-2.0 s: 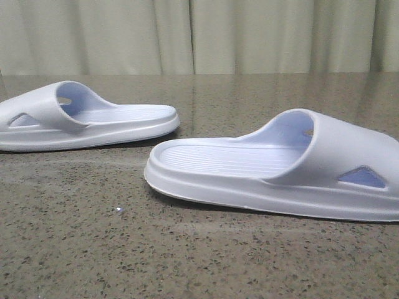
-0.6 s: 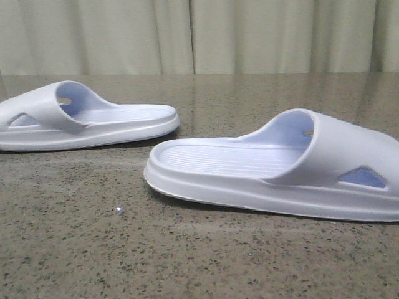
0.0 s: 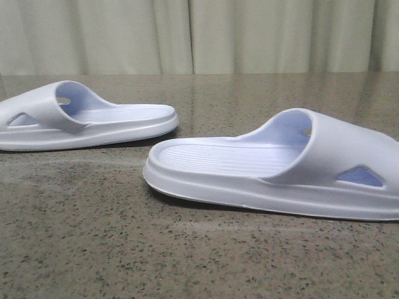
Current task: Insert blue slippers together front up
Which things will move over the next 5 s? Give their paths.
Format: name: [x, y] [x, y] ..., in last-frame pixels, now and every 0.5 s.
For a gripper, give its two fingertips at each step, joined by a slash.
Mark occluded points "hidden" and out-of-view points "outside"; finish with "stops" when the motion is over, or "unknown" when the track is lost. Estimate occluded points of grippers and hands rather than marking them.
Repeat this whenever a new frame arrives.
pale blue slipper: [288, 171] [288, 171] [288, 171] [288, 171] [282, 171] [277, 171] [277, 171] [277, 171] [277, 171] [277, 170] [278, 167]

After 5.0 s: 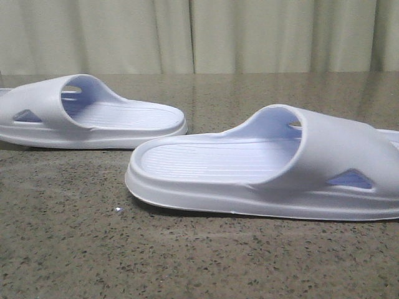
pale blue slipper: [82, 116] [79, 96] [75, 77] [75, 76] [77, 74] [83, 60] [95, 51] [91, 63] [95, 69] [98, 70] [97, 76]
pale blue slipper: [278, 168] [286, 114] [294, 60] [291, 45] [279, 36] [260, 30] [214, 37] [179, 60] [166, 67] [167, 63] [170, 71]
left gripper: outside outside outside outside outside outside [8, 28]/[4, 41] [20, 18]/[13, 32] [29, 26]/[22, 40] [32, 33]/[24, 47] [27, 40]/[19, 54]
right gripper: outside outside outside outside outside outside [302, 25]/[313, 35] [261, 61]/[272, 70] [244, 69]/[256, 77] [243, 62]/[254, 71] [255, 54]/[266, 67]

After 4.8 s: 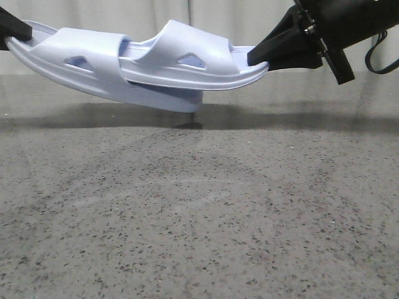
pale blue slipper: [100, 69] [93, 86] [91, 98] [91, 109] [91, 113] stops
pale blue slipper: [171, 59] [169, 87] [159, 87] [152, 86] stops
left gripper: [31, 34]/[24, 49] [21, 47]/[13, 61] [14, 61]/[6, 77] [7, 72]/[1, 88] outside outside outside outside outside outside outside
right gripper: [248, 59]/[259, 68] [265, 46]/[276, 66] [280, 20]/[291, 40] [285, 10]/[296, 30] outside outside outside outside outside outside outside

